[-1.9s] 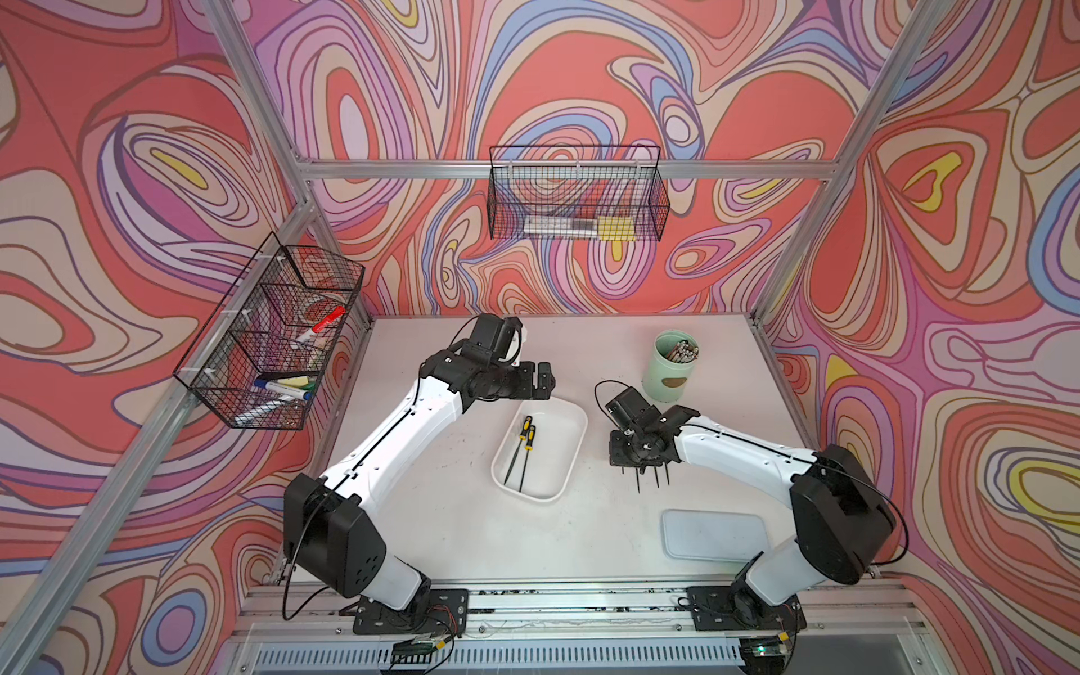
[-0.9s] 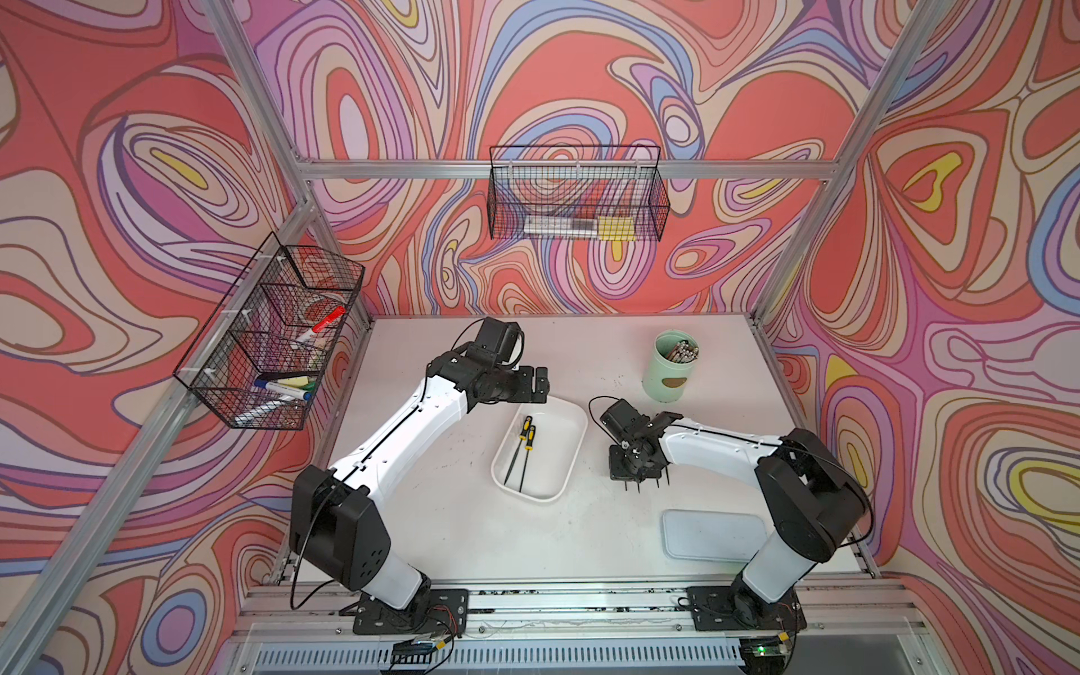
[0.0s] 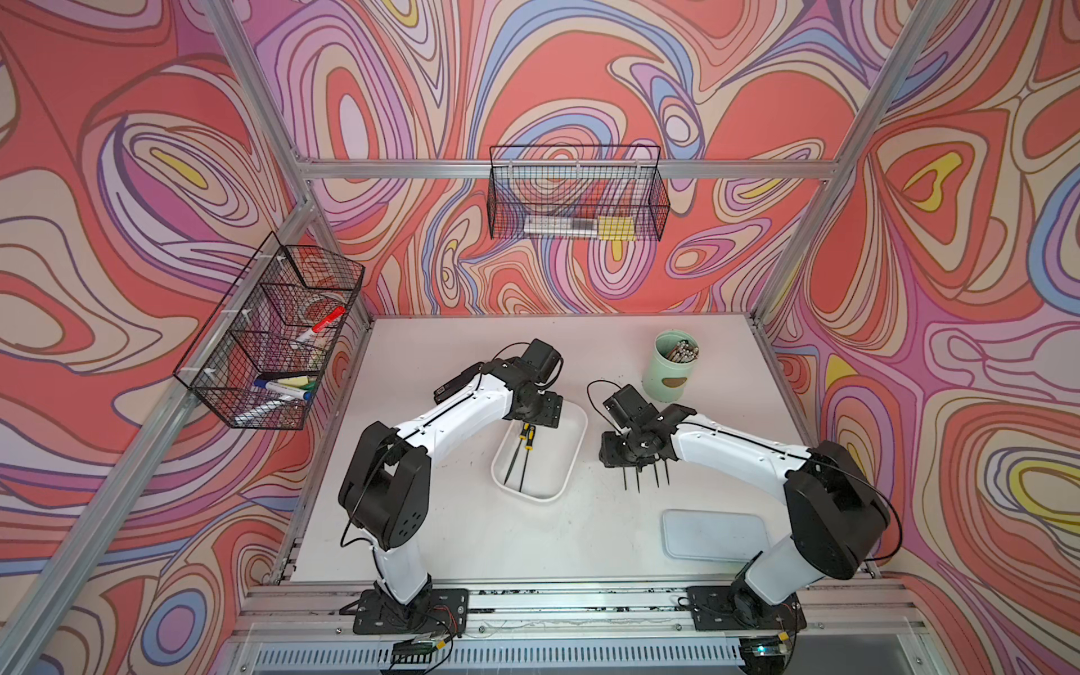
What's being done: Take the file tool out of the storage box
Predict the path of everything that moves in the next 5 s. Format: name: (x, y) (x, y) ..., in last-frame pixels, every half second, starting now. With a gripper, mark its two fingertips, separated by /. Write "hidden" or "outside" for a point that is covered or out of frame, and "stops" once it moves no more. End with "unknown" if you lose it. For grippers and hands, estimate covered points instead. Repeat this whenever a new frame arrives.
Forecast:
file with black and yellow handle: (526, 457) (526, 457) (526, 457) (526, 457) (526, 457) (530, 457) (548, 440) (562, 430) (569, 428) stops
robot's left gripper: (522, 412)/(554, 417) (527, 421)/(545, 424) (529, 427)/(543, 431) (529, 431)/(543, 434) (529, 433)/(541, 436) (535, 432)/(542, 433) (550, 411)/(556, 411) (562, 396)/(569, 395) (567, 395)/(574, 393) stops
robot's right gripper: (601, 458)/(620, 457) (569, 441)/(599, 440) (573, 440)/(599, 438) (575, 442)/(601, 440) (577, 444)/(602, 442) (579, 446)/(603, 444) (586, 445)/(605, 446) (575, 445)/(587, 446) (571, 450)/(580, 451) stops

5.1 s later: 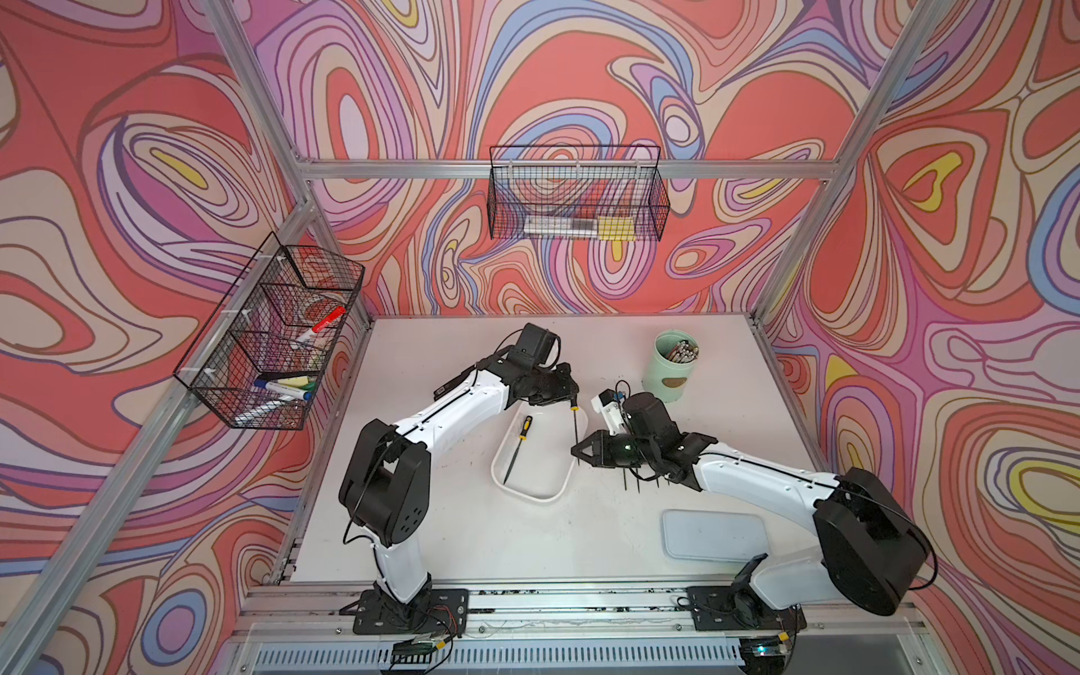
file with black and yellow handle: (575, 424) (597, 413) hidden hidden hidden (607, 456) stops
robot's left gripper: (572, 392)/(578, 390) (543, 396)/(582, 392) (513, 395)/(556, 398) (510, 400)/(553, 403) (508, 399)/(550, 402) (507, 399)/(550, 402) (514, 409)/(549, 412) (522, 421)/(550, 424) (521, 421)/(542, 424) (522, 421)/(541, 424) (535, 420)/(541, 421)
robot's right gripper: (572, 452)/(574, 452) (595, 445)/(598, 445) (617, 471)/(619, 471) (611, 475)/(614, 475) (610, 479)/(613, 479) (608, 480)/(614, 480) (605, 471)/(612, 470) (582, 455)/(595, 453) stops

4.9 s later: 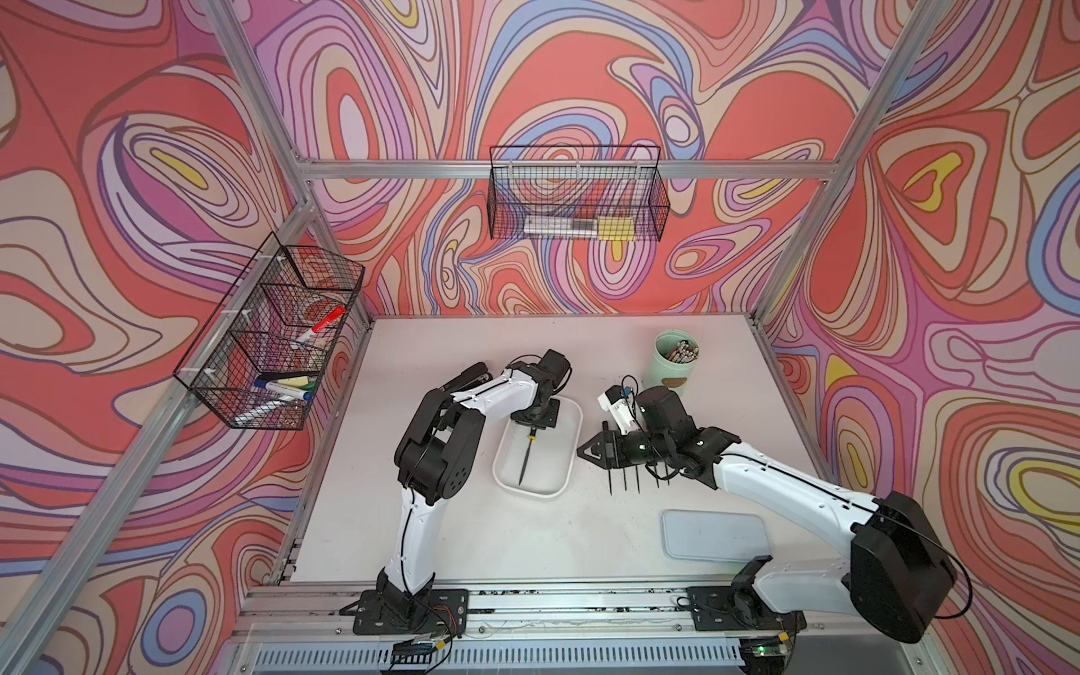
file with black and yellow handle: (528, 449) (543, 437) (563, 427) (571, 422) (573, 420) (616, 425) hidden hidden hidden (677, 449) (677, 449)
robot's left gripper: (533, 421)/(540, 422) (545, 407)/(551, 406) (561, 396)/(566, 393) (566, 390)/(571, 388) (563, 390)/(573, 385) (533, 391)/(570, 381) (508, 384)/(549, 382) (487, 410)/(529, 416) stops
robot's right gripper: (579, 452)/(592, 451) (577, 452)/(589, 452) (572, 451)/(581, 451) (570, 449)/(575, 448) (576, 446)/(578, 446) (617, 453)/(619, 453) (669, 462)/(671, 462) (678, 466)/(680, 467) (681, 466)/(683, 467) (678, 475)/(682, 475) (675, 473)/(691, 473)

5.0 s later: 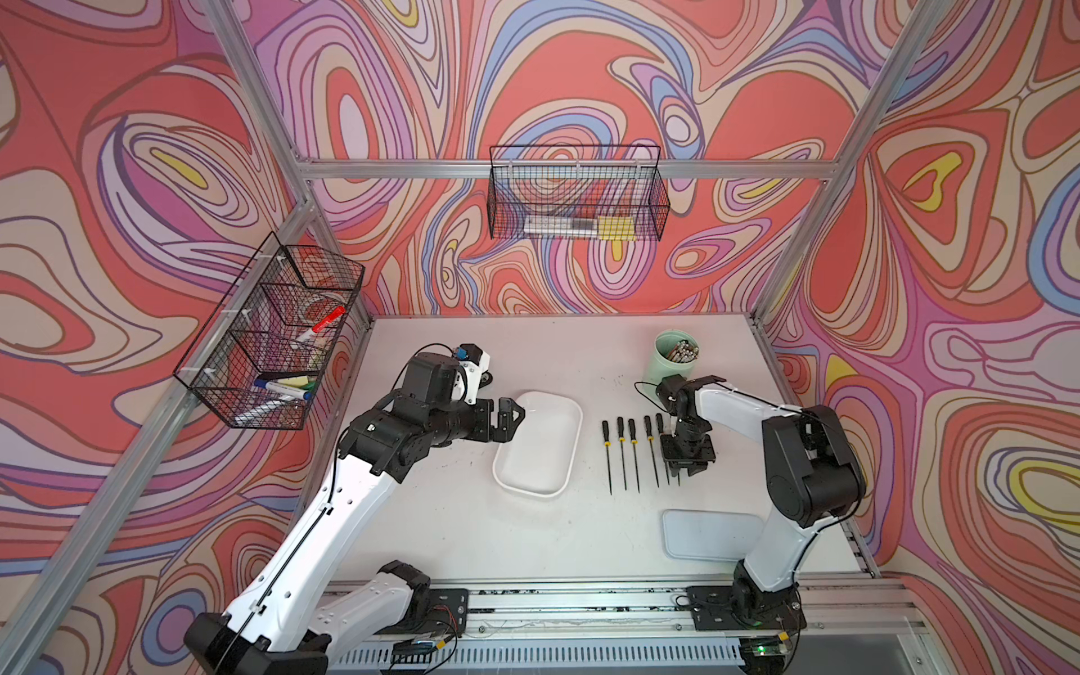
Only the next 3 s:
robot's left gripper: (481, 410)/(523, 414) (479, 407)/(521, 409) (465, 404)/(509, 404) (453, 420)/(496, 417) (427, 416)/(469, 410) (414, 421)/(453, 415) (411, 413)/(452, 410)
robot's right gripper: (675, 475)/(690, 475) (666, 425)/(712, 427) (684, 404)/(728, 408) (698, 397)/(739, 403) (688, 394)/(727, 398) stops

